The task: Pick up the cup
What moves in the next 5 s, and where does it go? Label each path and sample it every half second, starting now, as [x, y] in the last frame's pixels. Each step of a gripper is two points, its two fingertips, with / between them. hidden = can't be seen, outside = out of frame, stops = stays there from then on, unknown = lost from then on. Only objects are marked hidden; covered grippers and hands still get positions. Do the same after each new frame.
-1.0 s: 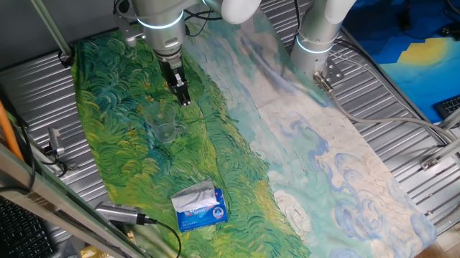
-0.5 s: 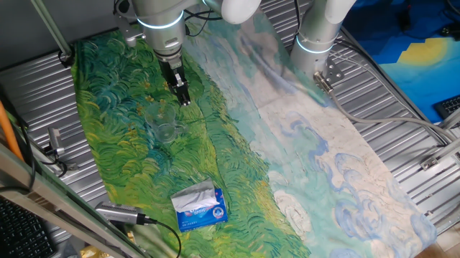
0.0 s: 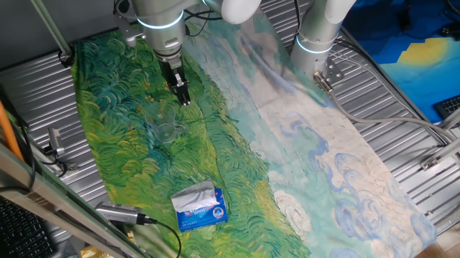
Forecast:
gripper: [184, 104]/[171, 81] [184, 104]/[171, 82] [183, 99]/[174, 91] [178, 95]/[178, 95] [178, 95]/[178, 95] [175, 95]/[174, 95] [166, 100]/[161, 98] [165, 112]/[151, 105] [170, 117]/[144, 104] [171, 119]/[145, 106] [171, 121]/[146, 108]

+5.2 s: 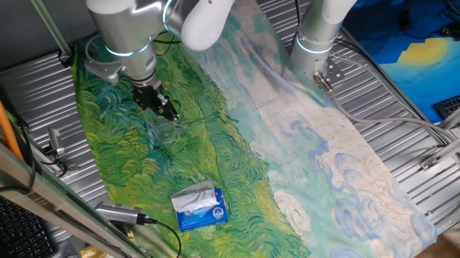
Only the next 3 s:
clear plastic cup: [162, 121] [163, 121] [163, 122] [163, 120] [163, 115] [164, 109] [167, 105]
gripper: [171, 122]/[146, 109] [173, 123]/[149, 110] [173, 124]/[149, 111] [172, 123]/[149, 110] [173, 117]/[150, 103] [175, 111]/[151, 96] [178, 107]/[154, 92]

